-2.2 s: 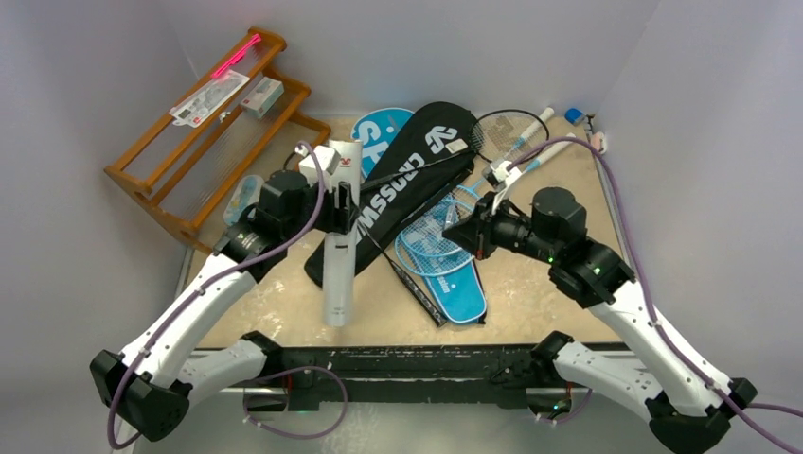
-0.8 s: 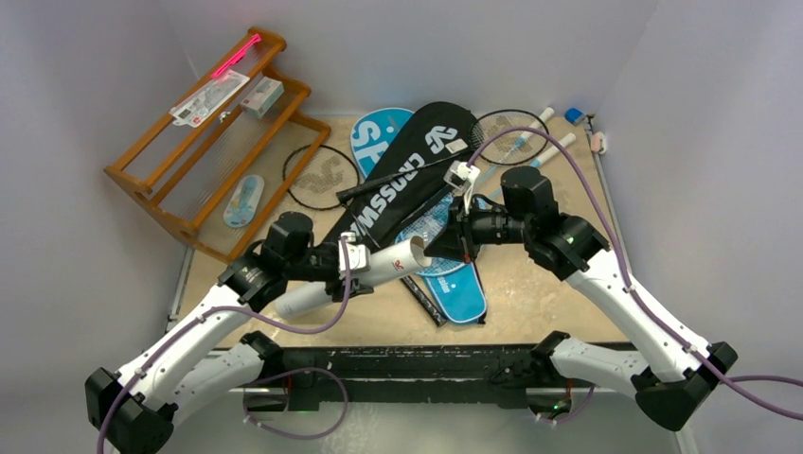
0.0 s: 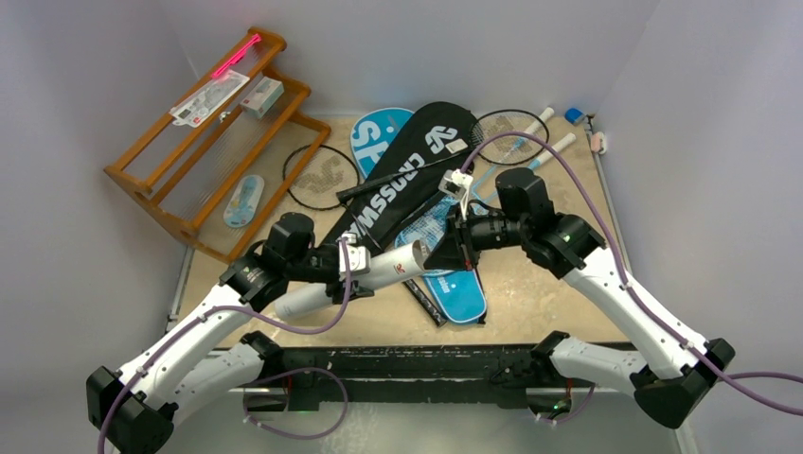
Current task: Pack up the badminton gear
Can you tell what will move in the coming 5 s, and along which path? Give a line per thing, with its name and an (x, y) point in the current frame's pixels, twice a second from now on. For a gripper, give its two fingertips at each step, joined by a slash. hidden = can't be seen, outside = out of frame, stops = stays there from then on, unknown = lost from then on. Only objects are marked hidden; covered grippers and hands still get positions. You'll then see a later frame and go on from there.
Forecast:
white shuttlecock tube: (353, 278) (353, 278) (354, 278) (354, 279) (354, 279) (354, 278) (353, 278) (353, 278) (355, 276) (358, 271) (363, 256)
robot's left gripper: (374, 265)/(375, 292) (375, 267)/(376, 294) (376, 268)/(376, 295) (376, 266)/(376, 293) (375, 265)/(376, 293) (374, 264)/(375, 291) (374, 263)/(375, 290) (374, 262)/(376, 289) (374, 260)/(376, 288) (374, 257)/(376, 285) (375, 238)/(381, 267)
robot's right gripper: (424, 262)/(424, 262) (420, 268)/(424, 258) (418, 266)/(421, 259) (422, 257)/(424, 254) (424, 254)/(425, 252) (427, 253)/(431, 250) (429, 248)/(429, 248) (431, 248)/(431, 248) (427, 249)/(427, 249) (420, 239)/(420, 239) (410, 212)/(410, 212)

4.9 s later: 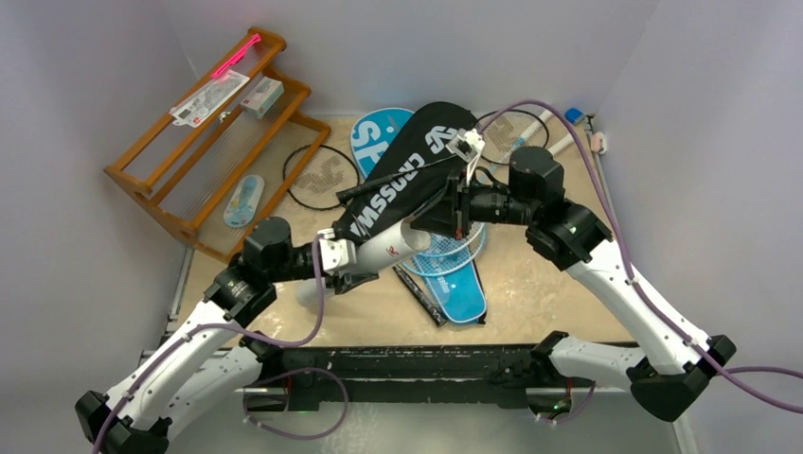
white shuttlecock tube: (364, 262) (362, 240) (360, 217) (366, 226) (363, 235) (358, 242) stops
robot's left gripper: (374, 246)/(379, 274) (357, 221)/(373, 241) (355, 194)/(374, 212) (371, 210)/(386, 230) (360, 220)/(376, 242) (360, 221)/(378, 244) (353, 220)/(376, 251) (346, 218)/(372, 247) (330, 234)/(358, 258) (310, 248)/(341, 262) (301, 260)/(331, 272)
robot's right gripper: (411, 221)/(411, 221) (436, 233)/(438, 231) (436, 277)/(465, 276) (434, 289)/(460, 296) (431, 282)/(449, 291) (434, 280)/(445, 286) (430, 279)/(455, 291) (425, 278)/(443, 287) (422, 271)/(445, 280) (414, 285)/(447, 279) (414, 288)/(447, 279)

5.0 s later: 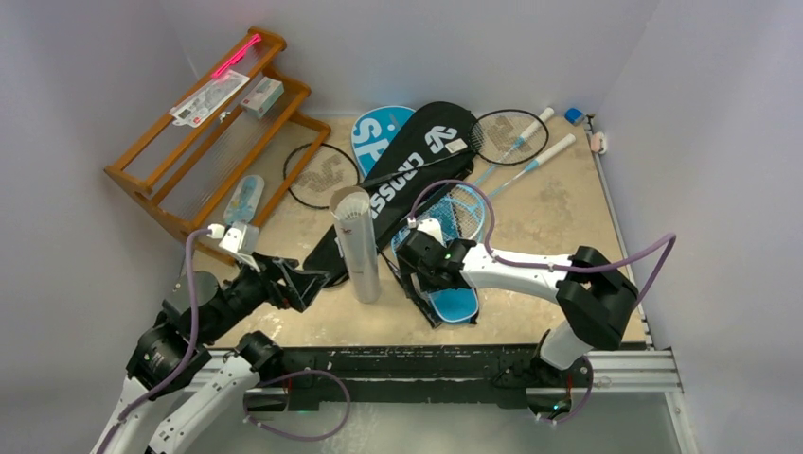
robot's right gripper: (415, 287)/(448, 278) (431, 279)/(464, 271) (426, 272)/(453, 264) (420, 286)/(449, 274) (435, 285)/(453, 278) (444, 279)/(456, 275) (441, 287)/(462, 278) (436, 290)/(464, 275) (437, 284)/(466, 271) (441, 286)/(466, 274) (455, 282)/(466, 277)

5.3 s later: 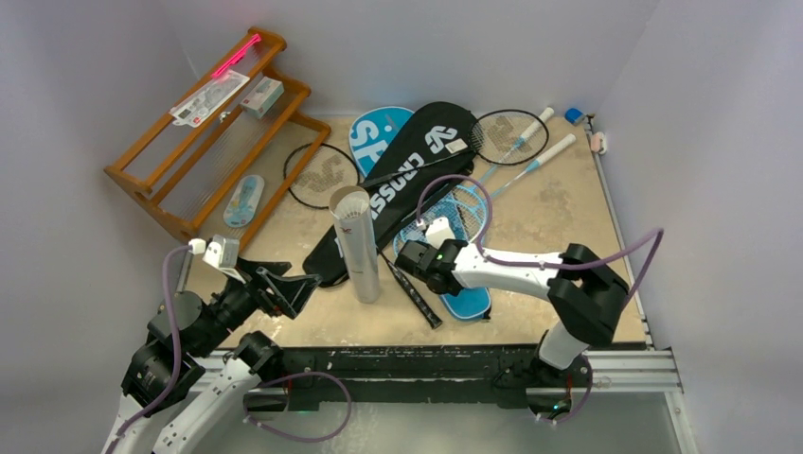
robot's right gripper: (463, 274)/(464, 274) (450, 276)/(478, 269) (450, 275)/(477, 271) (458, 271)/(486, 269) (459, 271)/(491, 269) (466, 261)/(499, 266) (460, 265)/(488, 270) (459, 266)/(475, 269) (452, 266)/(463, 269) (445, 269)/(452, 271) (450, 261)/(451, 261)

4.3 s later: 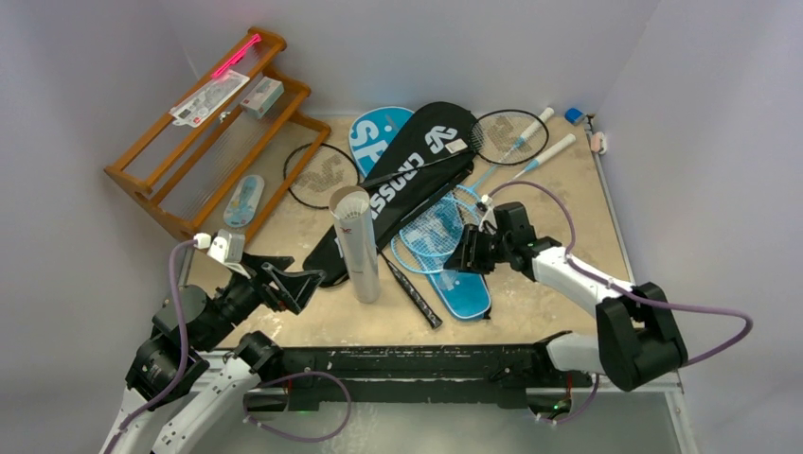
clear plastic tube lid: (450, 278) (450, 275) (444, 244) (419, 195) (394, 170) (365, 173) (347, 184) (349, 183) stops
robot's left gripper: (295, 256)/(325, 270) (295, 256)/(324, 270) (300, 252)/(330, 268) (317, 246)/(345, 274) (336, 225)/(364, 256) (344, 218)/(372, 249) (348, 219)/(370, 245) stops
robot's right gripper: (445, 265)/(455, 268) (448, 270)/(451, 270) (451, 234)/(452, 234) (432, 175)/(433, 174) (399, 159)/(400, 158) (369, 166)/(370, 165) (349, 179)/(351, 177) (351, 174)/(353, 172) stops

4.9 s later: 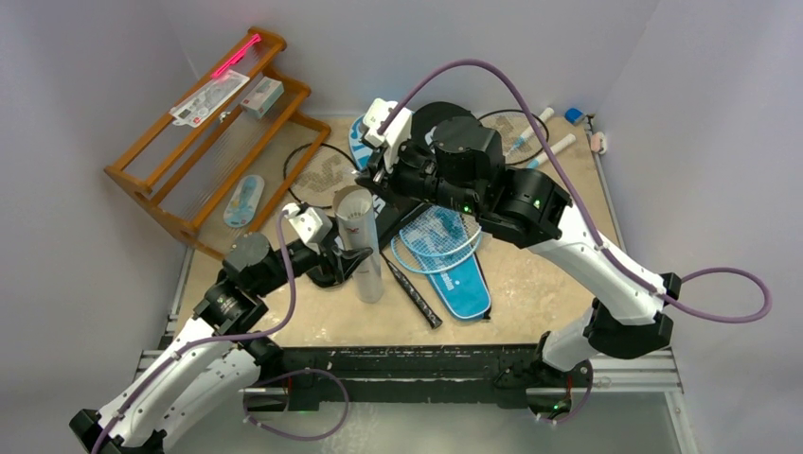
clear plastic tube lid: (353, 181) (353, 181) (351, 185) (350, 199) stops
robot's right gripper: (357, 175)/(358, 173) (356, 178)/(357, 176) (355, 181)/(359, 174) (351, 197)/(362, 175) (353, 223)/(368, 186) (353, 200)/(355, 198) (357, 206)/(357, 206) (357, 195)/(357, 195) stops

